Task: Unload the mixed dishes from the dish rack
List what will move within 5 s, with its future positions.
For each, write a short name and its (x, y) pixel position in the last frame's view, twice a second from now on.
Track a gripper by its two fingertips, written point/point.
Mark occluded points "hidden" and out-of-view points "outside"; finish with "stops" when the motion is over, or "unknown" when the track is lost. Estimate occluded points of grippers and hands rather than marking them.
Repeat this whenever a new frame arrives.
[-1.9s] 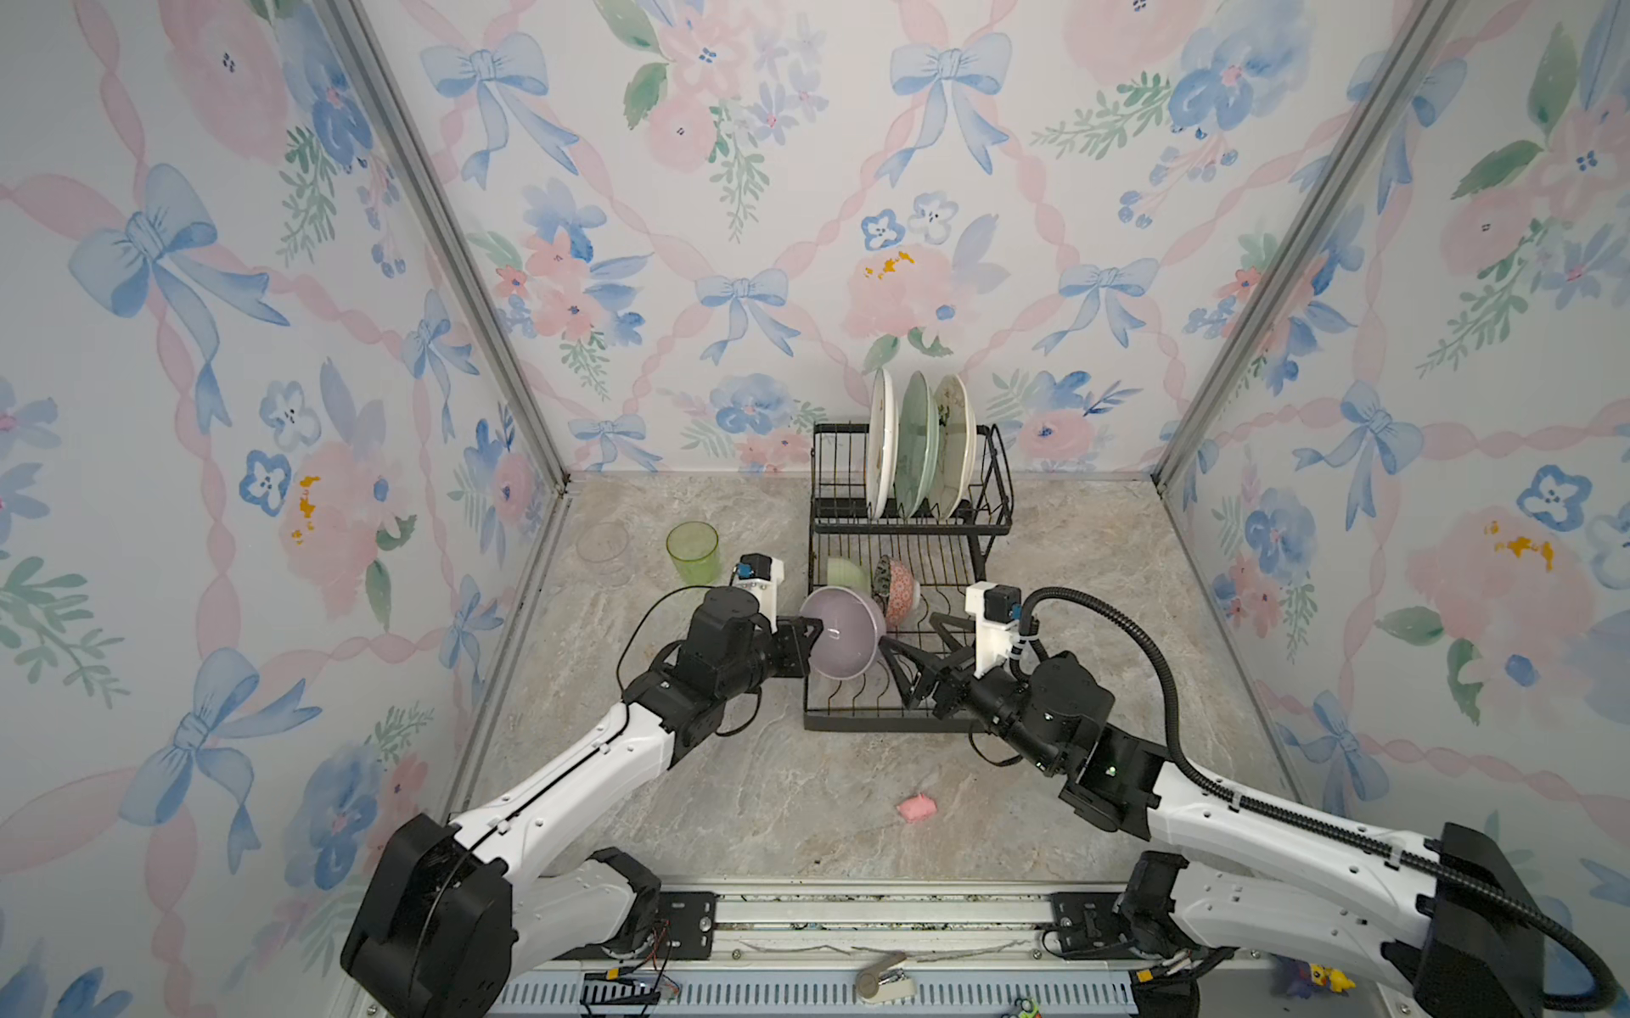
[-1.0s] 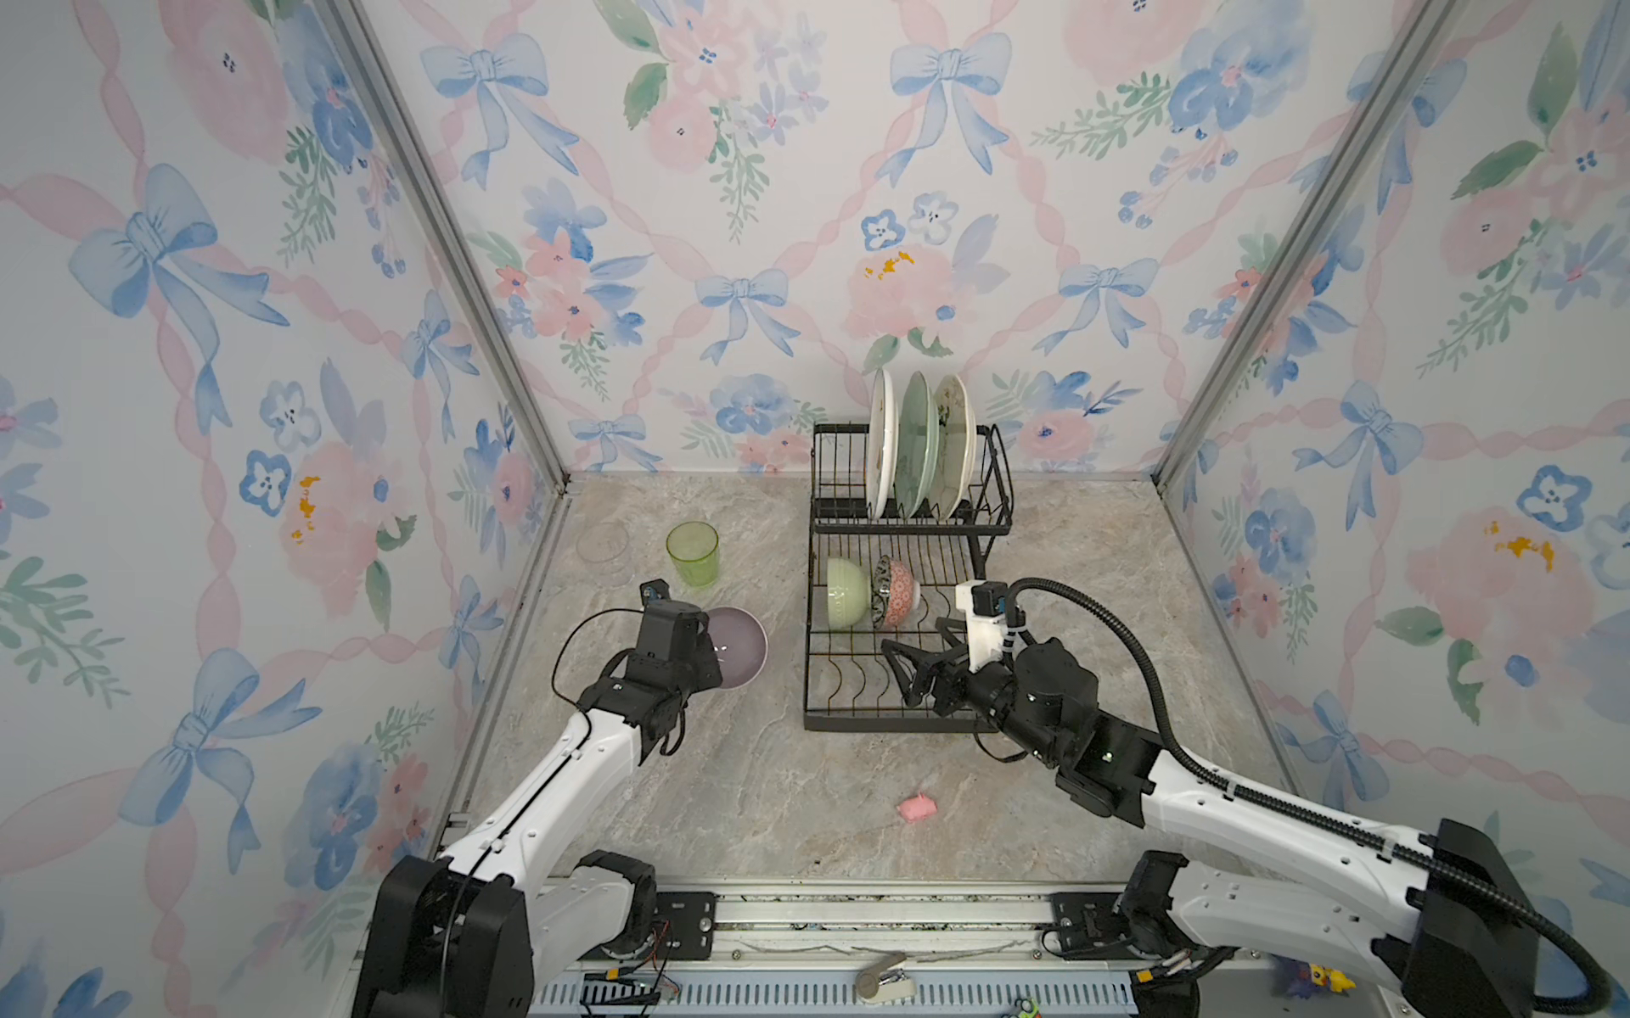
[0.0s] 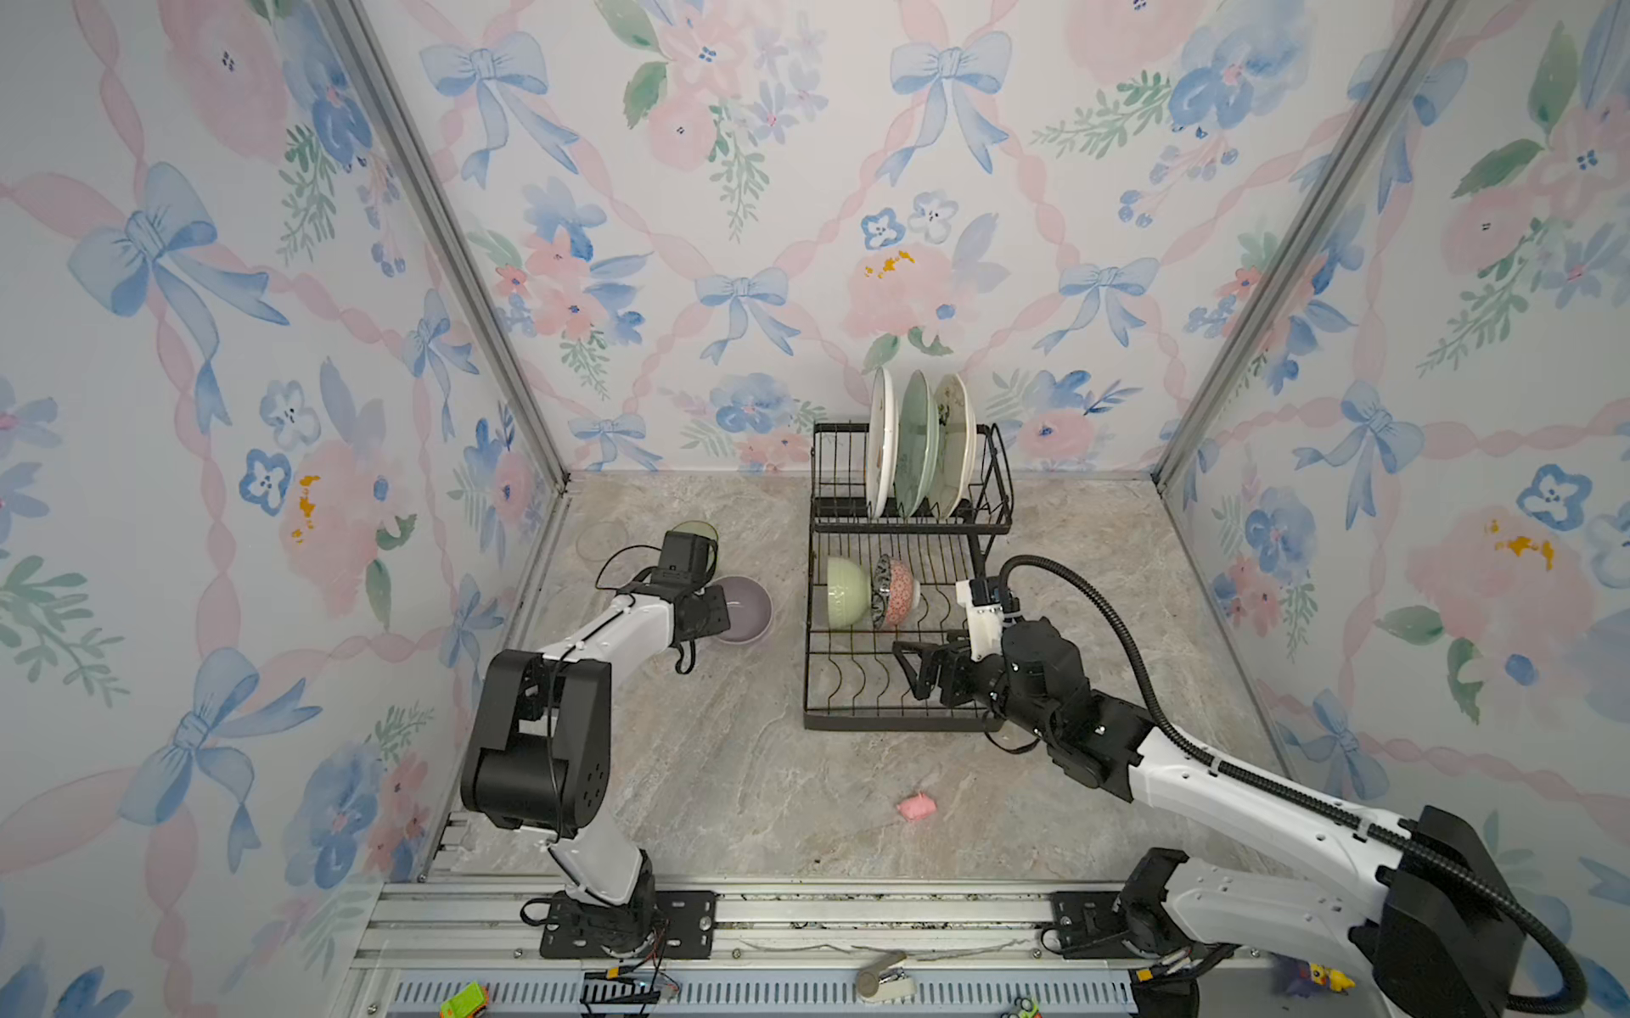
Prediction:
robot's left gripper: (693, 621)/(712, 617) (678, 593)/(739, 580) (689, 612)/(748, 598) (703, 620)/(760, 606) (705, 617)/(762, 604) (708, 614)/(765, 602) (712, 615)/(769, 604) stops
robot's right gripper: (895, 646)/(947, 635) (890, 655)/(942, 647) (885, 642)/(936, 638) (888, 612)/(932, 609) (878, 606)/(918, 603) (874, 600)/(917, 597) (874, 600)/(919, 597) (874, 604)/(916, 602) (880, 604)/(915, 602) (889, 603)/(926, 600) (904, 613)/(943, 610)

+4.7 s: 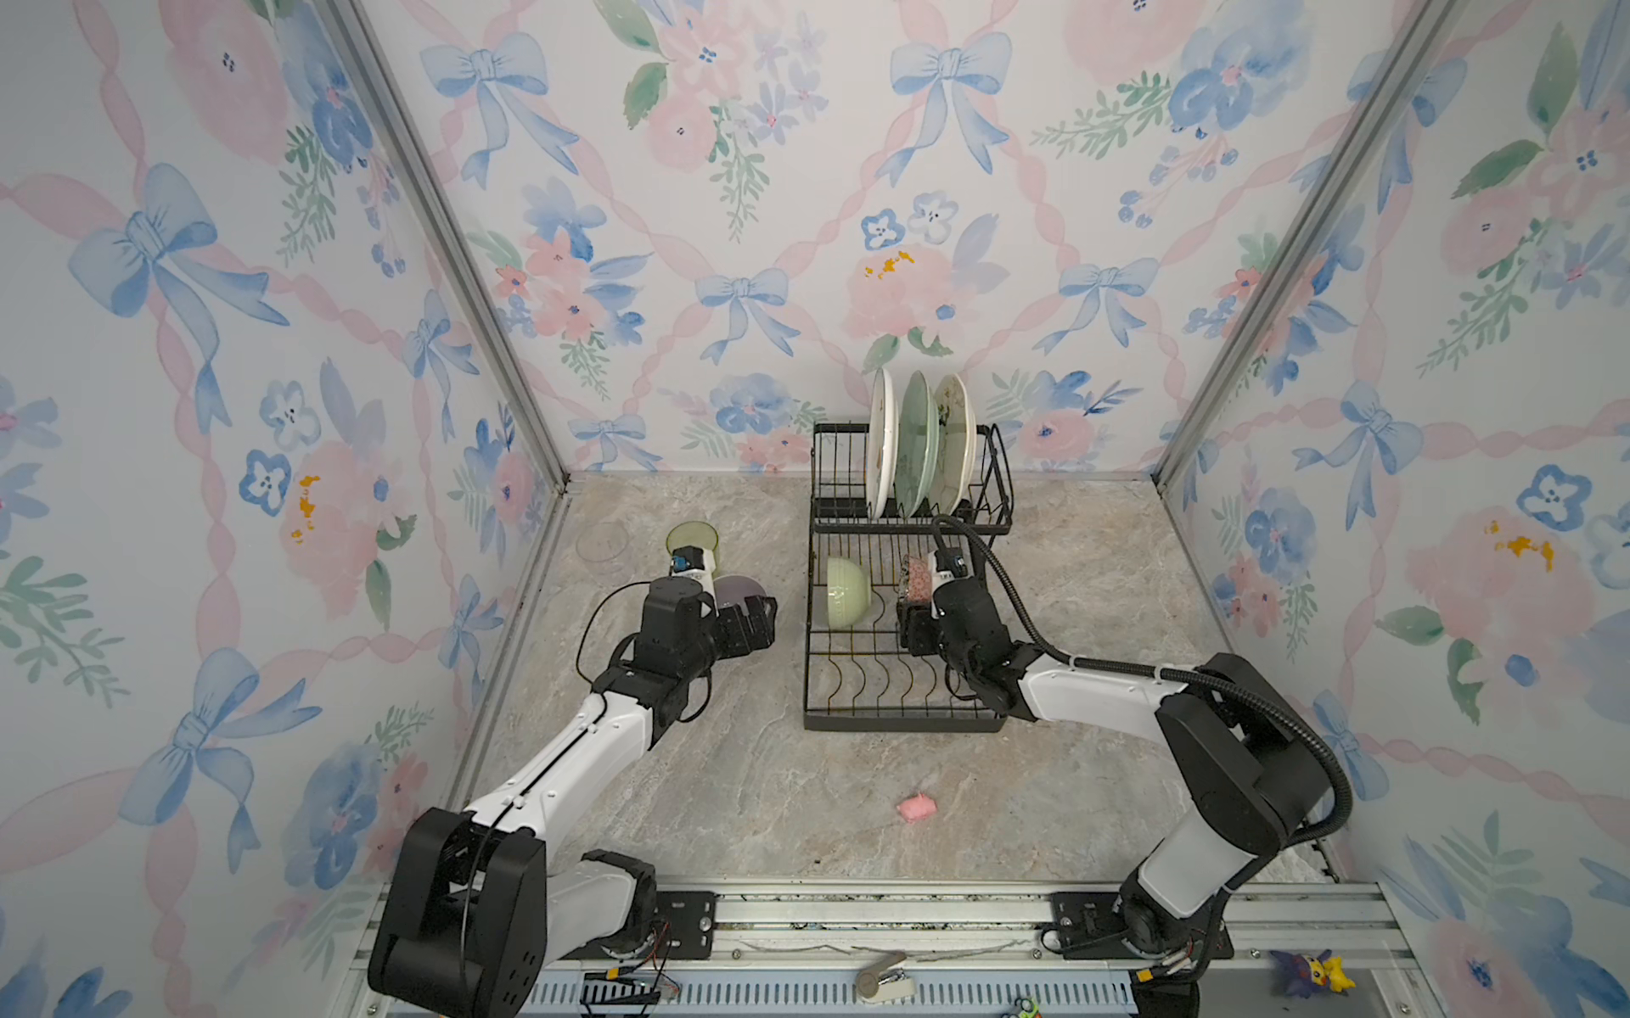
pink bowl with patterned interior: (917, 588) (925, 596) (926, 607) (923, 612) (915, 609) (907, 604) (897, 613) (889, 626) (870, 629) (818, 622) (750, 610)
robot's left gripper: (718, 615)/(774, 604) (730, 620)/(784, 610) (764, 636)/(816, 628) (794, 643)/(846, 639) (817, 629)/(869, 626) (830, 625)/(882, 623) (851, 625)/(881, 623) (866, 624)/(870, 624) (844, 634)/(846, 634) (788, 623)/(790, 623) (697, 624)/(699, 622)
robot's right gripper: (897, 606)/(935, 603) (901, 623)/(941, 618) (904, 641)/(945, 637) (902, 632)/(940, 632) (898, 630)/(933, 632) (890, 625)/(922, 629) (886, 629)/(916, 633) (883, 646)/(914, 648) (857, 658)/(905, 654) (846, 658)/(904, 642) (867, 652)/(927, 636)

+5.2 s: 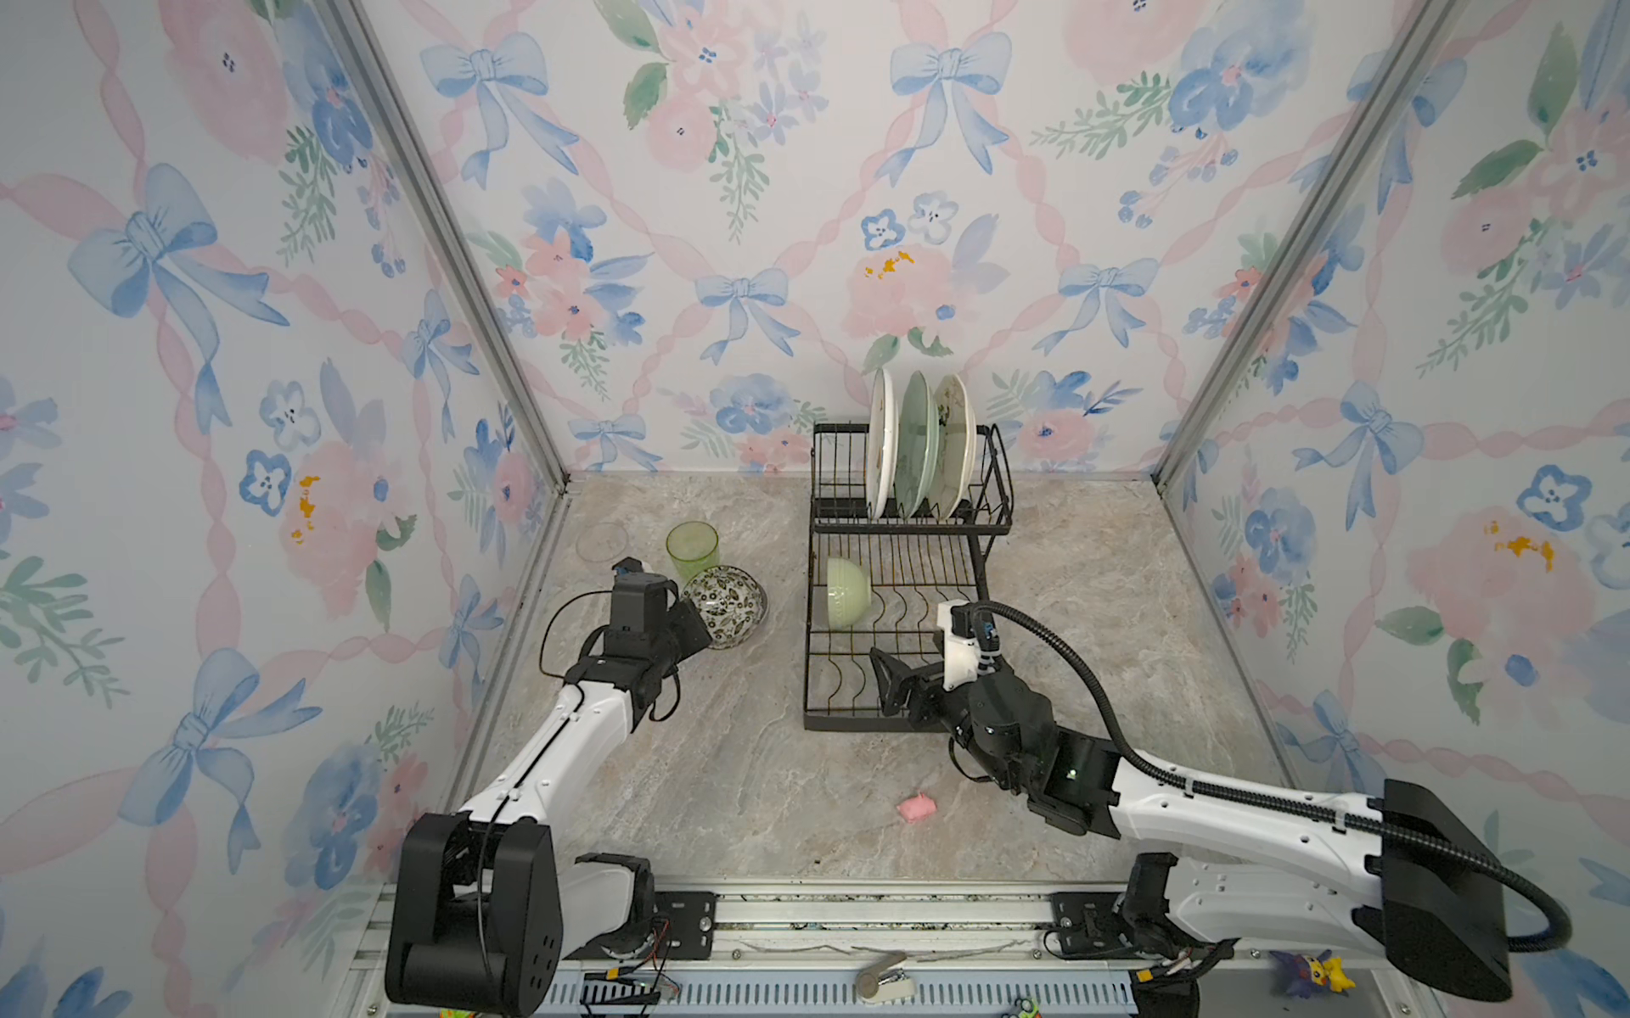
robot's left gripper: (689, 623)/(691, 621) (698, 595)/(700, 594) (699, 602)/(701, 601) (690, 611)/(712, 599) (677, 611)/(728, 584) (702, 604)/(759, 583) (692, 635)/(750, 615) (682, 639)/(740, 619) stops
robot's right gripper: (872, 652)/(932, 636) (895, 650)/(954, 638) (901, 652)/(960, 642) (903, 653)/(962, 644) (895, 659)/(953, 649) (857, 647)/(912, 636) (830, 624)/(884, 610) (826, 614)/(878, 602) (822, 619)/(874, 608) stops

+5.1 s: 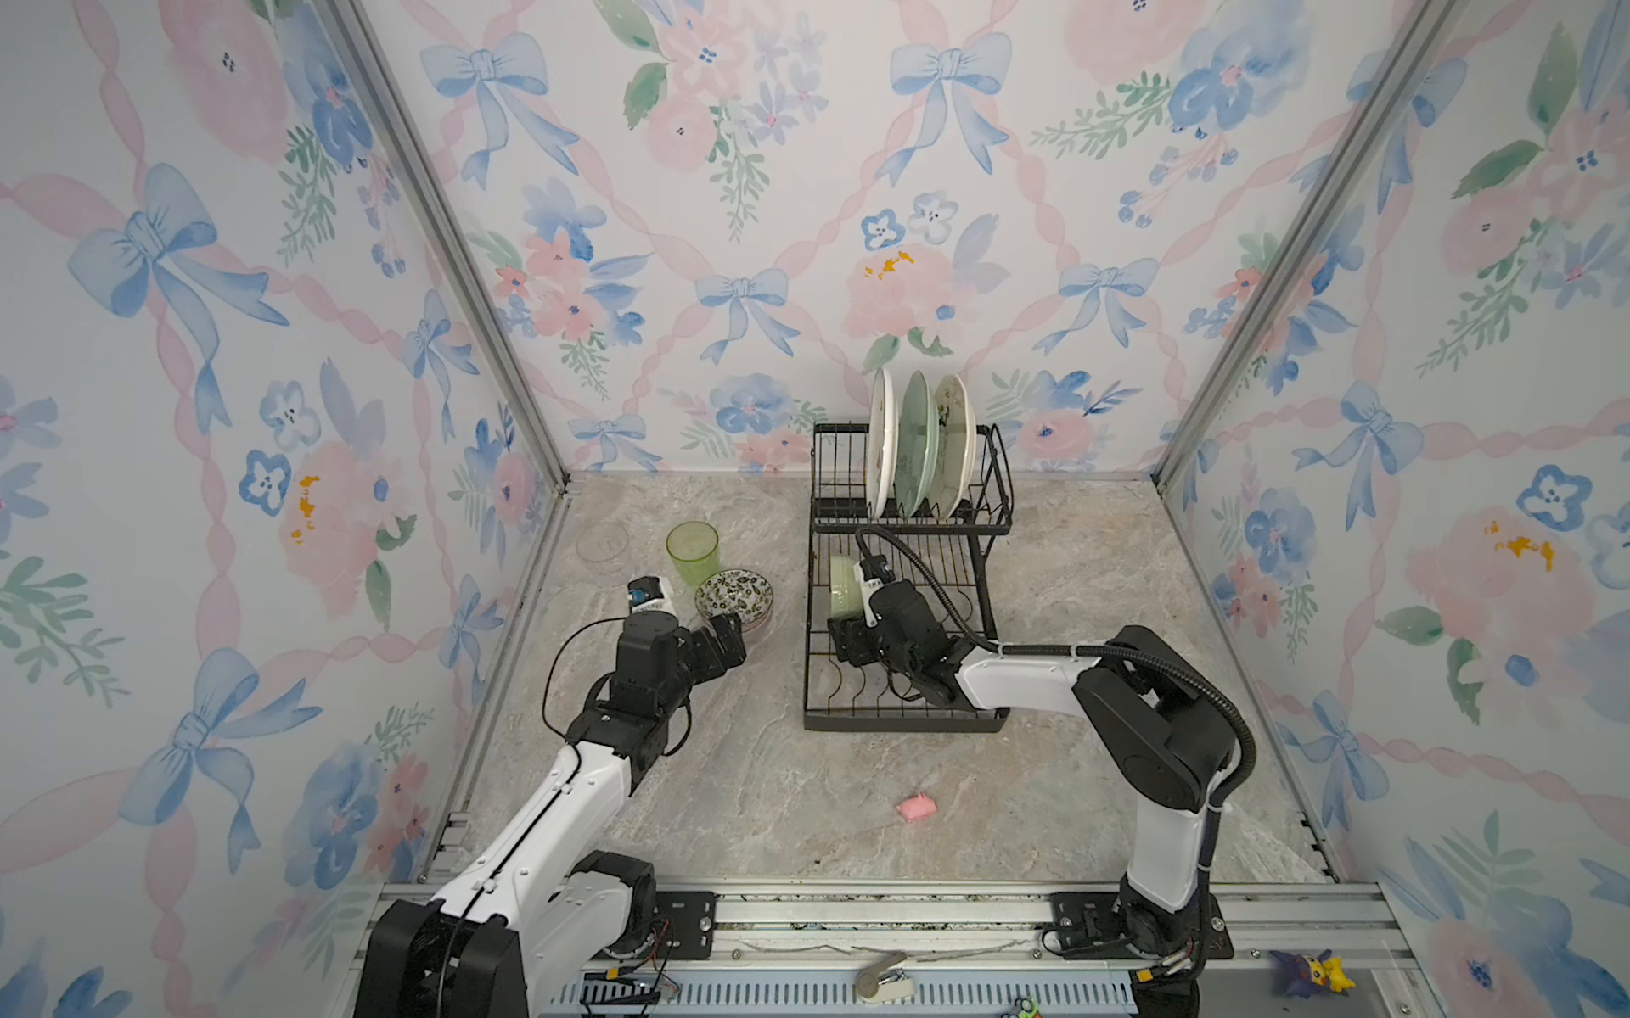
robot's left gripper: (679, 640)/(736, 619) (681, 640)/(738, 619) (682, 640)/(739, 620) (681, 640)/(738, 619) (681, 640)/(738, 620) (685, 641)/(741, 621) (691, 648)/(745, 628) (729, 652)/(778, 634) (764, 655)/(806, 638) (788, 633)/(821, 620) (811, 623)/(831, 613)

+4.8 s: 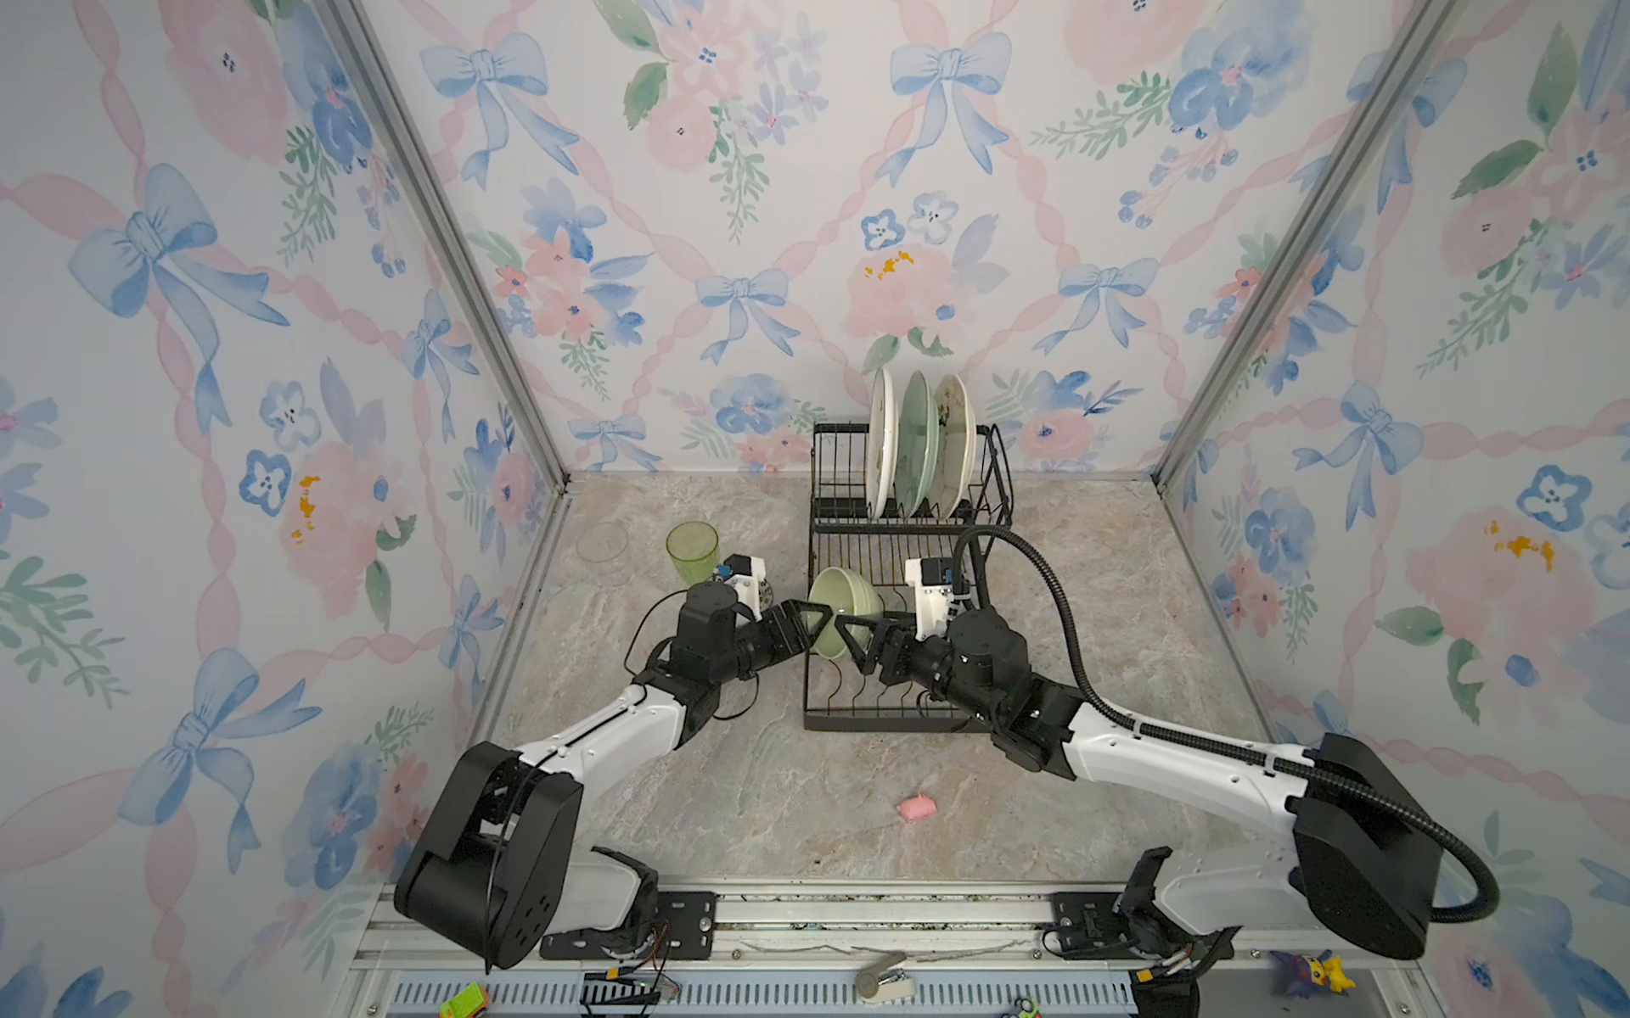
light green bowl: (846, 611) (840, 611) (835, 611) (821, 608) (775, 591) (732, 581) (736, 583) stops
robot's left gripper: (803, 625)/(829, 613) (818, 619)/(830, 613) (825, 620)/(829, 619) (802, 617)/(804, 616) (751, 602)/(754, 600) (705, 597)/(708, 596) (706, 593)/(709, 592) (698, 603)/(701, 601) (684, 600)/(719, 589) (681, 581)/(742, 566) (708, 590)/(768, 576)
robot's right gripper: (837, 621)/(870, 616) (834, 625)/(868, 619) (835, 621)/(869, 617) (818, 639)/(870, 622) (850, 627)/(910, 608) (875, 614)/(936, 598) (903, 618)/(963, 607) (911, 617)/(971, 607) (914, 616)/(974, 608) (922, 612)/(983, 605) (947, 559)/(1014, 557)

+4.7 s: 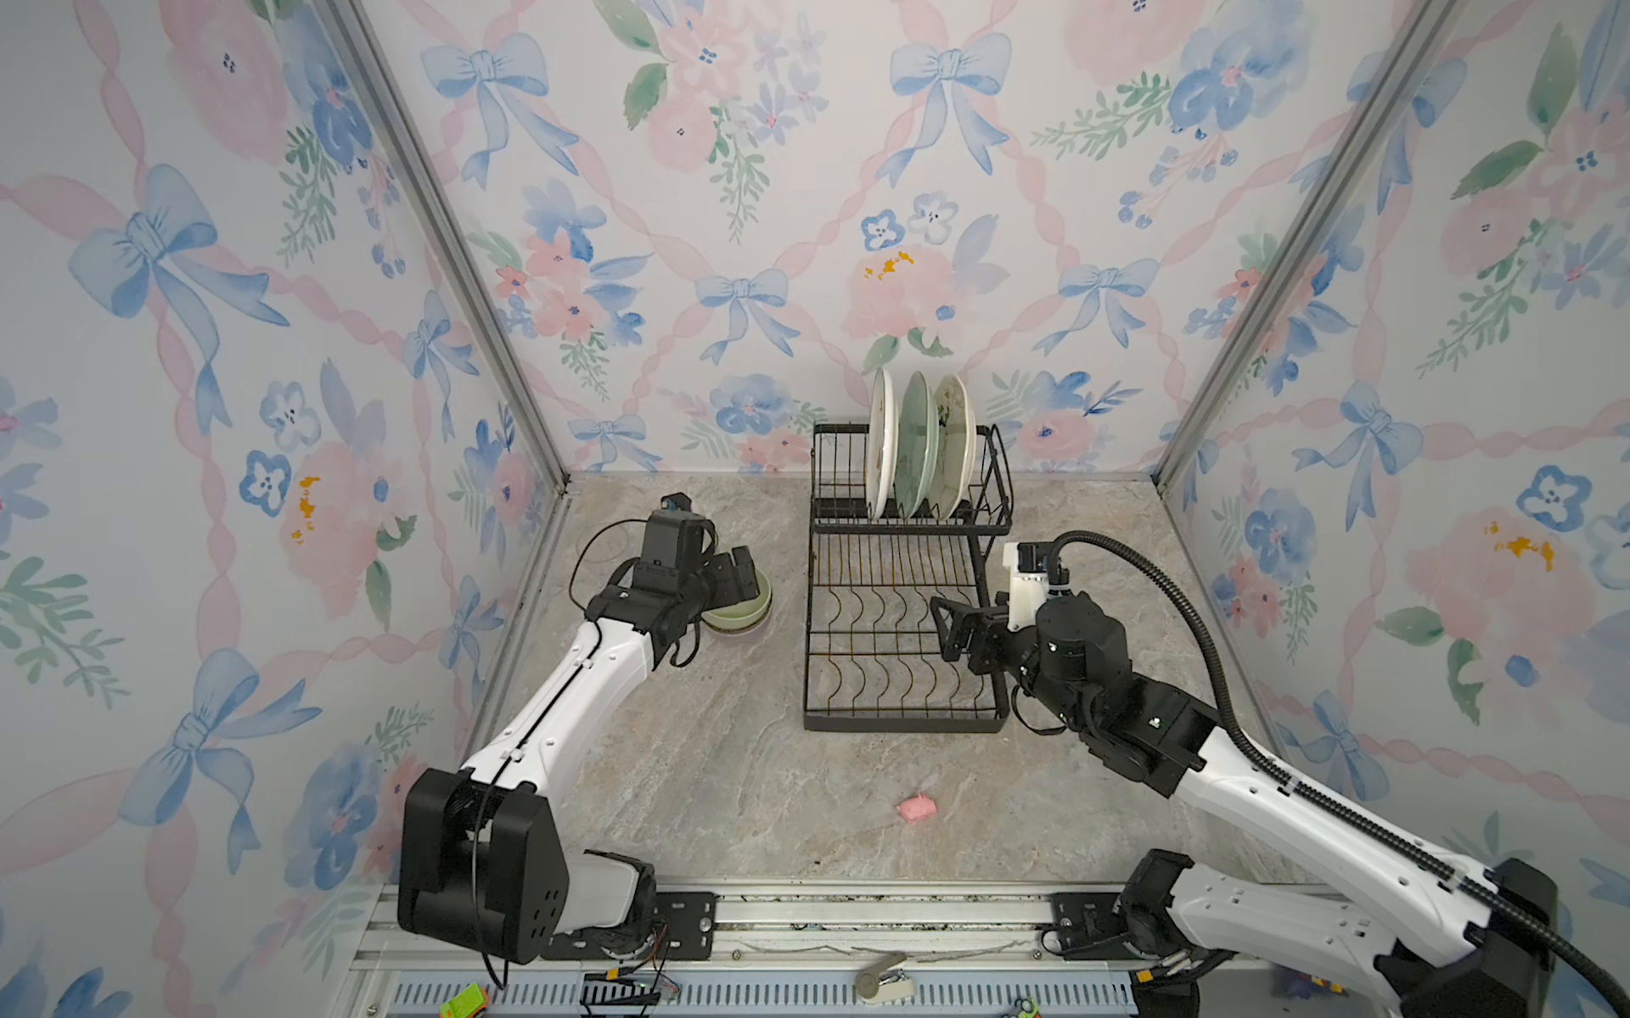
robot's left gripper: (689, 581)/(752, 566) (711, 583)/(771, 570) (727, 587)/(781, 574) (771, 566)/(822, 559) (831, 505)/(883, 509) (868, 475)/(902, 479) (873, 455)/(900, 459) (885, 453)/(898, 454) (883, 444)/(889, 445) stops
robot's right gripper: (933, 600)/(996, 595) (945, 534)/(1015, 532) (957, 514)/(1028, 516) (948, 502)/(1018, 504) (959, 519)/(1028, 523) (1003, 570)/(1071, 578) (1019, 591)/(1087, 602) (1029, 597)/(1098, 610) (1037, 601)/(1107, 616) (1042, 601)/(1113, 617) (1052, 602)/(1123, 619)

